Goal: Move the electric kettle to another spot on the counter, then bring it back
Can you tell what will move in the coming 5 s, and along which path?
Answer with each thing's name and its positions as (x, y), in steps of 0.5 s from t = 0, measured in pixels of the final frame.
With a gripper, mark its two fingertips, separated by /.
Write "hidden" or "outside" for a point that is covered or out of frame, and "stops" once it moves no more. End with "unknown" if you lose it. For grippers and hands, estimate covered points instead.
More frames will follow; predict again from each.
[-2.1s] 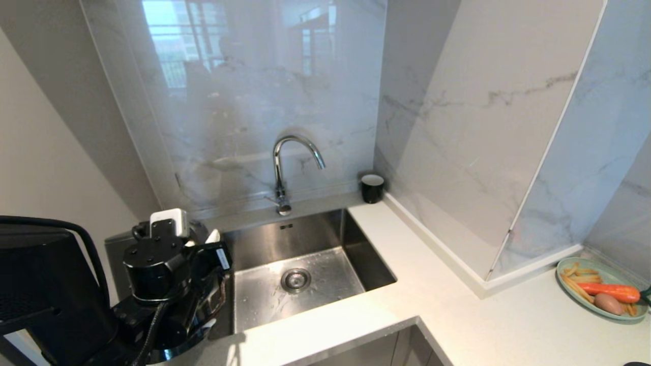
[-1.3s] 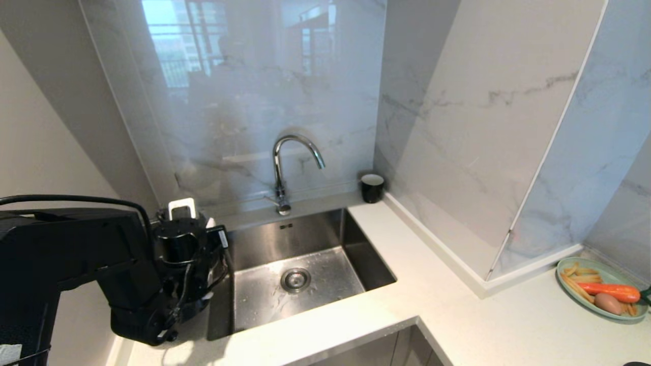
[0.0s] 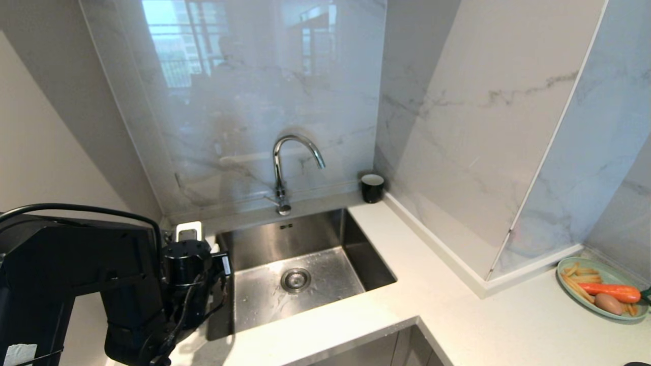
robot's left gripper: (204, 246)/(214, 244) (196, 248)/(219, 243) (189, 254)/(227, 246) (181, 271)/(226, 261) (179, 283)/(229, 272) (173, 292)/(227, 280) (169, 294)/(227, 282) (172, 287)/(231, 275) (172, 282)/(233, 271) (179, 273)/(214, 269) (183, 262)/(185, 261)

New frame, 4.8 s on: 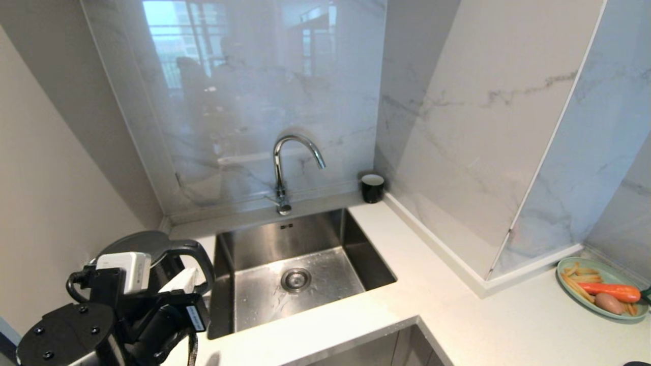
robot's left gripper: (189, 266)/(191, 266) (169, 254)/(171, 254) (139, 246)/(141, 245) (82, 218)/(85, 218) outside outside outside outside stops

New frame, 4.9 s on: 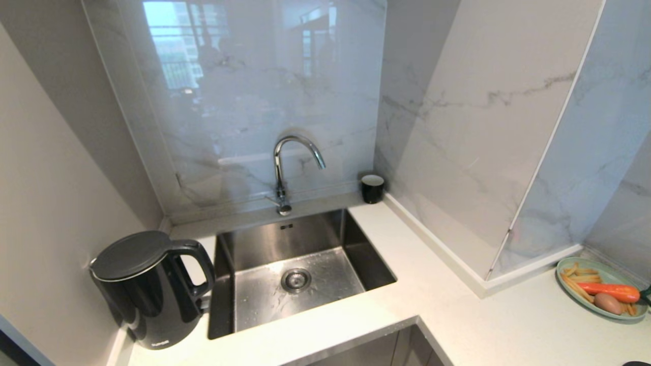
black electric kettle: (151, 291) (150, 291) (107, 308) (53, 334) (45, 344) (33, 358) stops

